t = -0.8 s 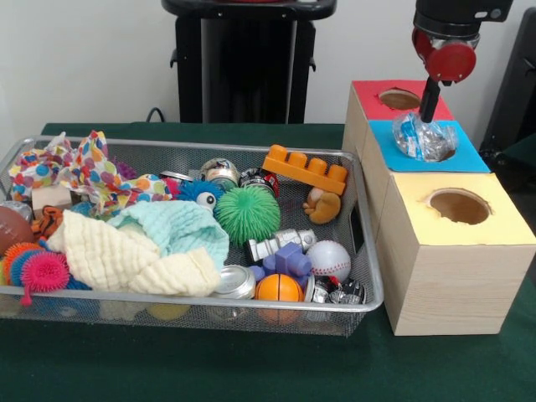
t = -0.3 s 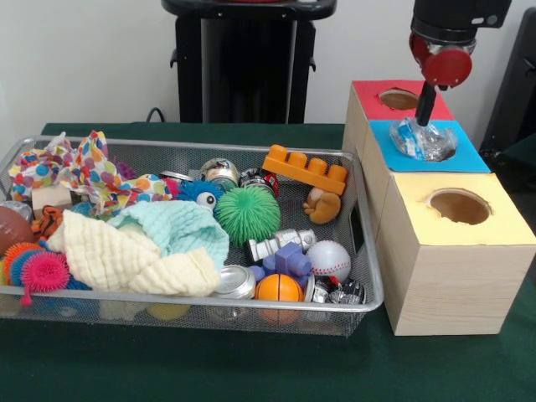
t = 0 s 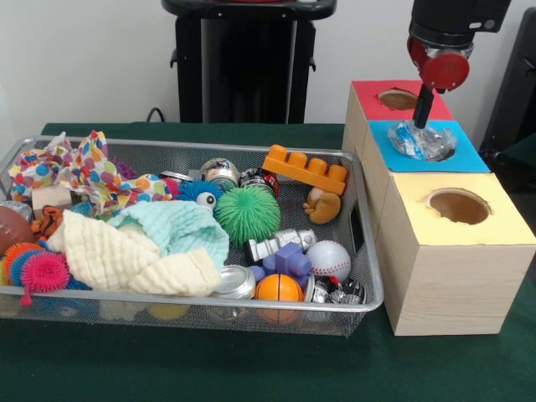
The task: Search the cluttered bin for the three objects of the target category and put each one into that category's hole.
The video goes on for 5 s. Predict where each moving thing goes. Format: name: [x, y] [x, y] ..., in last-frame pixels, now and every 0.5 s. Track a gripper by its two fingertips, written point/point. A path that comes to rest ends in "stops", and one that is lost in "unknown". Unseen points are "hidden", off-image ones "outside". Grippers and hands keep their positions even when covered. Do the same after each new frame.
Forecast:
gripper: [414, 118]/[414, 118] [417, 130]/[409, 114] [416, 131]/[408, 115] [416, 131]/[408, 115] [423, 91]/[414, 75] [439, 39]/[429, 22] [437, 40]/[427, 24] [431, 39]/[428, 35] [429, 37]/[429, 37] [431, 42]/[431, 42] [429, 64]/[429, 64]

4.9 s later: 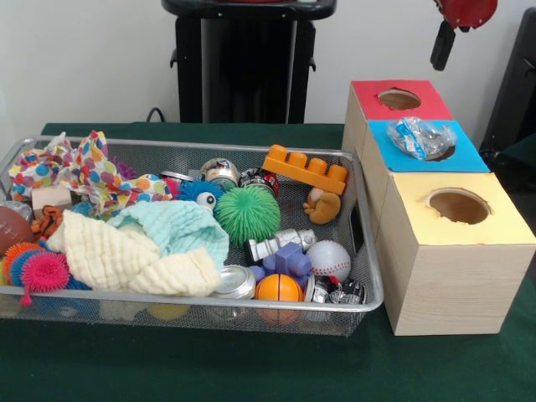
gripper: [431, 58]/[431, 58] [424, 76]/[424, 76] [414, 103]/[414, 103] [415, 117]/[415, 117] [434, 155]/[434, 155] [434, 183]/[434, 183] [431, 171]/[431, 171] [427, 123]/[427, 123] [428, 75]/[428, 75] [423, 87]/[423, 87] [422, 104]/[422, 104]

